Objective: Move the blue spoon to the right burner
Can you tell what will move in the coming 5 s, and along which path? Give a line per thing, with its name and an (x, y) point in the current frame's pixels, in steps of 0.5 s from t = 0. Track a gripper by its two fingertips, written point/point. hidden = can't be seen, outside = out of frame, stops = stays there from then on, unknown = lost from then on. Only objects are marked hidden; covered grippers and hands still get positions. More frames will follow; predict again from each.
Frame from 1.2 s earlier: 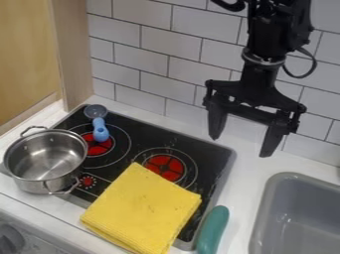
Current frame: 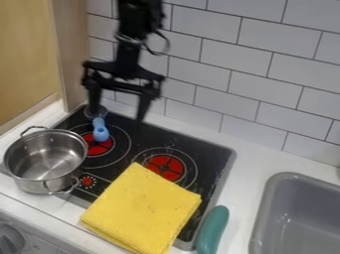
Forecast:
blue-handled spoon: (98, 123) (98, 123) (98, 123) (97, 123) (99, 118) (101, 104) (114, 106) (142, 131) (171, 155) (172, 159) (174, 163)
black robot gripper: (93, 114)/(139, 124) (78, 112)/(120, 115) (76, 121)/(116, 121) (73, 132)/(111, 131) (82, 127)/(110, 125) (89, 113)/(112, 111) (106, 116)/(124, 112) (138, 144)/(153, 135) (170, 172)/(181, 157) (171, 175)/(183, 160) (171, 179)/(185, 163)

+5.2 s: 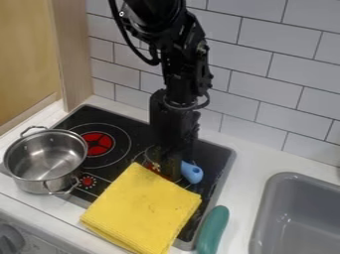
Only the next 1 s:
black robot gripper: (172, 180)/(185, 164) (166, 162)/(189, 143) (163, 140)/(195, 124)

